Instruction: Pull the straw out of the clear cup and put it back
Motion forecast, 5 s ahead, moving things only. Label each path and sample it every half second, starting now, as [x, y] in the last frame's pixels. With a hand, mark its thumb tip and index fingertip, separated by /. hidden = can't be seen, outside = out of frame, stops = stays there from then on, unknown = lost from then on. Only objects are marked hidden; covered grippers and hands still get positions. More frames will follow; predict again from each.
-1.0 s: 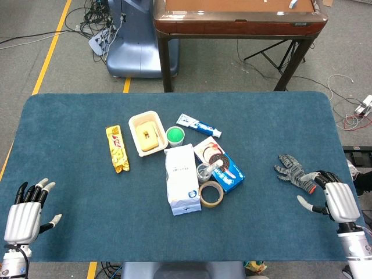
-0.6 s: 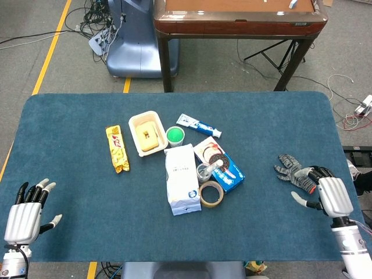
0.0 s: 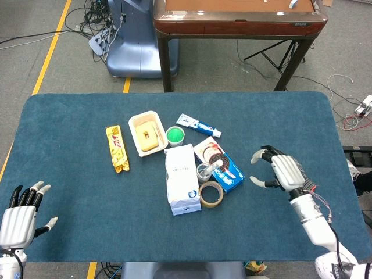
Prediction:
clear straw with white cap: [212, 167] [212, 167] [206, 166] [198, 169] [199, 169] [199, 168] [199, 168] [199, 168] [203, 162] [218, 154] [239, 148]
left hand: [57, 217]/[50, 185] [55, 218]/[48, 187] [51, 220]/[44, 188] [47, 220]/[38, 189] [48, 221]/[40, 189] [47, 221]/[38, 190] [47, 221]/[38, 190] [46, 222]/[37, 191] [46, 222]/[38, 190] [49, 219]/[41, 188] [54, 219]/[47, 187]
right hand: [251, 177]/[252, 162] [225, 170]/[226, 157] [209, 165]/[210, 151] [197, 166]/[200, 152] [199, 169]/[203, 160] [197, 169]/[199, 163] [197, 169]/[199, 163] [197, 169]/[199, 163] [201, 167]/[203, 159] [218, 161]/[220, 147] [238, 154]/[239, 144]

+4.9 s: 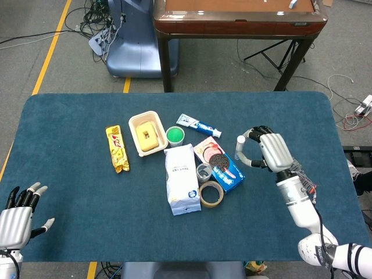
clear straw with white cap: [239, 146] [236, 155] [240, 156] [246, 154] [245, 157] [250, 155] [244, 155] [226, 155] [210, 157] [206, 163] [211, 165]
right hand: [238, 152]/[240, 142] [234, 160]/[237, 150] [238, 160]/[241, 151] [244, 159]/[246, 151] [243, 161]/[246, 153] [249, 160]/[251, 152] [243, 160]/[245, 152] [226, 161]/[228, 151] [211, 163]/[212, 153] [207, 169]/[207, 160] [210, 173]/[208, 160]

